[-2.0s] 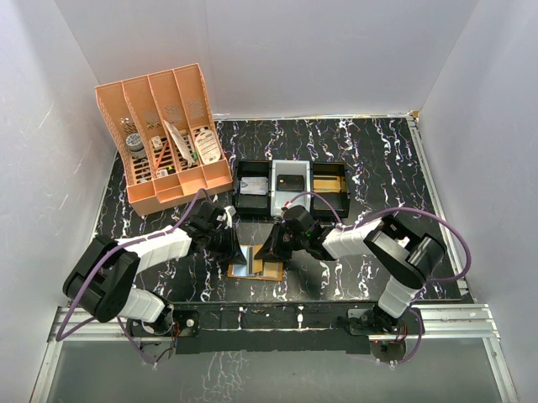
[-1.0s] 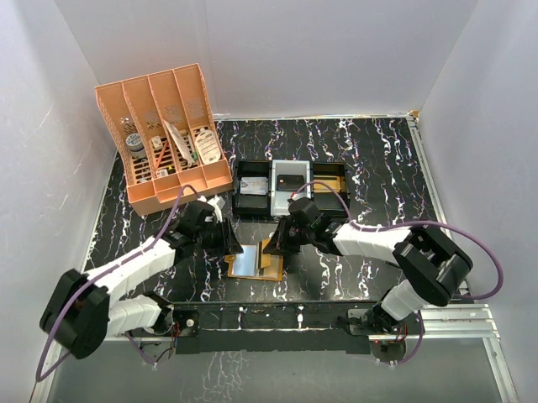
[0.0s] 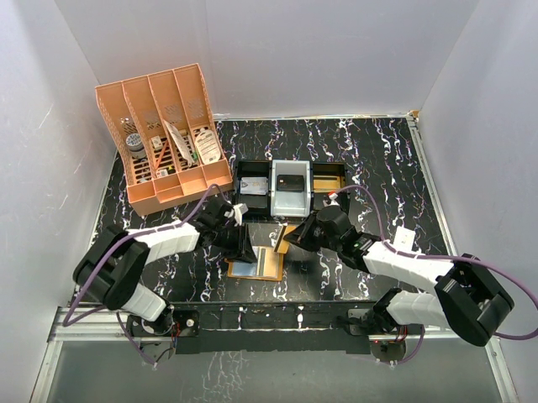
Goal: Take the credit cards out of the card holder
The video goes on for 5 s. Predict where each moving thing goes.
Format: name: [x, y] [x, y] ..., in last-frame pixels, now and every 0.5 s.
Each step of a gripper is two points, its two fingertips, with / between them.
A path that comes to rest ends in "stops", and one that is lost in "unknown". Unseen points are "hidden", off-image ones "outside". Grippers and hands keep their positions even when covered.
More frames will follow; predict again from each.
gold credit card: [288, 238] [294, 225] [301, 208] [330, 177] [342, 170] [335, 177] [329, 181] [326, 183] [326, 184] hidden hidden
robot's left gripper: [252, 261]/[256, 260] [245, 254]/[253, 254] [227, 228]/[251, 227] [174, 214]/[203, 208] [175, 225]/[204, 220] [173, 223]/[202, 218] [168, 218]/[198, 212] [167, 217]/[196, 211] [166, 217]/[195, 210] [161, 219]/[191, 211] [161, 221]/[191, 213]
robot's right gripper: [285, 236]/[286, 237] [295, 212]/[297, 213] [296, 209]/[298, 209] [333, 173]/[334, 173] [345, 164]/[347, 163] [332, 173]/[333, 172] [332, 176]/[334, 175] [327, 176]/[328, 174] [324, 179]/[325, 177] [322, 182]/[324, 179] [323, 188]/[327, 179]

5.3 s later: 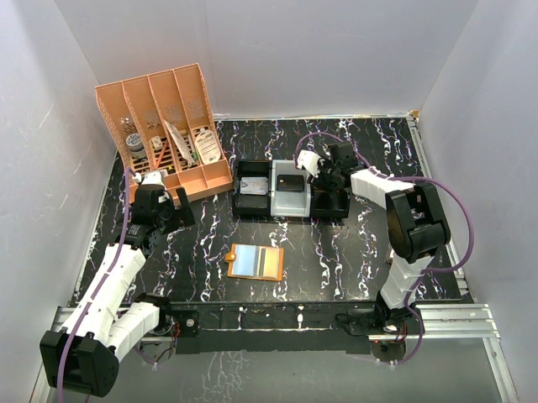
robot's left gripper: [161, 223]/[191, 214] [165, 217]/[195, 209] [190, 214]/[216, 211] [214, 222]/[233, 219] [227, 229]/[243, 227] [239, 236]/[254, 233] [239, 243]/[253, 239] [252, 253]/[260, 251] [254, 257]/[261, 254] stops
robot's right gripper: [323, 187]/[328, 176] [324, 163]/[338, 149] [321, 158]/[348, 158] [291, 223]/[306, 229] [267, 242]/[288, 250] [264, 250]/[275, 257] [272, 259]/[278, 263] [274, 259]/[279, 263] [269, 255]/[272, 257] [267, 259]/[270, 261] [266, 259]/[268, 260]

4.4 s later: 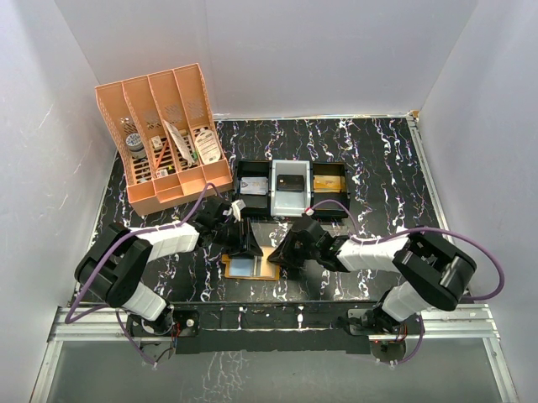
robot's left gripper: [253, 257]/[262, 254] [253, 259]/[259, 257] [247, 255]/[256, 253] [247, 257]/[258, 254] [248, 264]/[254, 262] [252, 266]/[253, 266] [248, 269]/[249, 268] [246, 269]/[248, 267] [245, 267]/[253, 262] stops
robot's right gripper: [269, 258]/[271, 260] [265, 259]/[267, 261] [259, 244]/[261, 245] [268, 261]/[271, 262] [265, 261]/[267, 263] [267, 262]/[270, 264] [271, 262]/[275, 264] [265, 255]/[269, 257] [261, 260]/[264, 262] [259, 249]/[264, 250] [266, 261]/[270, 262]

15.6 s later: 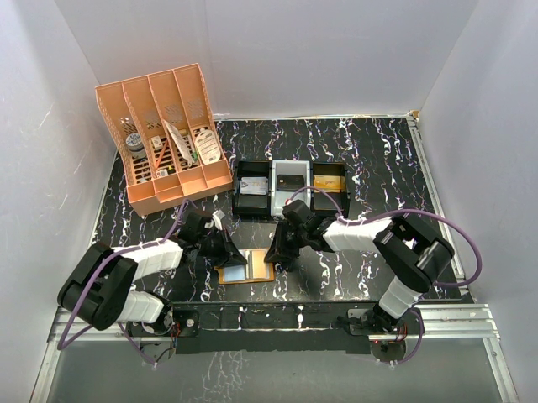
gold credit card: [259, 265] [256, 265] [255, 265] [255, 265] [256, 265] [251, 265] [250, 265] [250, 265] [250, 265] [240, 257] [235, 244]
robot's left gripper: [246, 262]/[247, 261] [243, 263]/[244, 262] [242, 263]/[243, 262] [241, 262]/[247, 258] [245, 263]/[247, 261] [239, 261]/[240, 260] [236, 261]/[236, 260] [235, 262]/[237, 260] [241, 261]/[242, 260] [235, 252]/[236, 252] [231, 239]/[232, 238]
robot's right gripper: [265, 259]/[267, 260] [263, 256]/[266, 257] [257, 259]/[261, 261] [256, 259]/[260, 261] [257, 259]/[260, 261] [256, 259]/[260, 261] [255, 256]/[259, 258] [249, 261]/[254, 263] [249, 261]/[253, 263] [248, 251]/[260, 257] [256, 225]/[270, 232]

